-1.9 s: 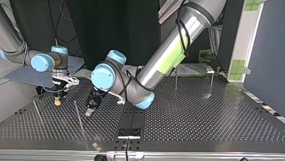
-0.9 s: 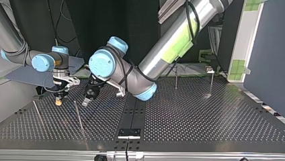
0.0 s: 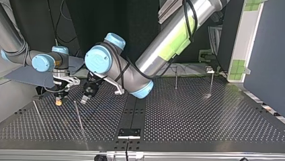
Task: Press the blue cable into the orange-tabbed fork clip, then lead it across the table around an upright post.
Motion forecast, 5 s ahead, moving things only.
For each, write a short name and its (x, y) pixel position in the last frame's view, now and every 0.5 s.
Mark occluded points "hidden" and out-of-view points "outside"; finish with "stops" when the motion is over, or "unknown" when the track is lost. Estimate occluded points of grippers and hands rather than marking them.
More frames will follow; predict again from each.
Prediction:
robot's left gripper: (86, 99) (82, 99) (84, 99) (91, 97) (94, 101) (94, 99) (89, 97) (88, 96) (92, 96) stops

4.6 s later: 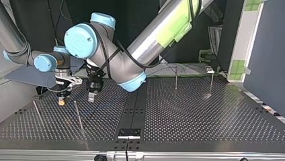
robot's left gripper: (93, 96) (93, 97) (94, 96) (96, 91) (91, 91) (93, 90) (97, 86) (101, 77) (106, 69) (116, 65) (126, 60)
robot's right gripper: (64, 101) (64, 101) (64, 101) (64, 101) (64, 101) (66, 100) (64, 94) (70, 81) (69, 75) (68, 71) (73, 65)

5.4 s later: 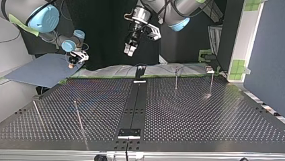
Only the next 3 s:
robot's left gripper: (128, 54) (134, 48) (148, 41) (153, 30) stops

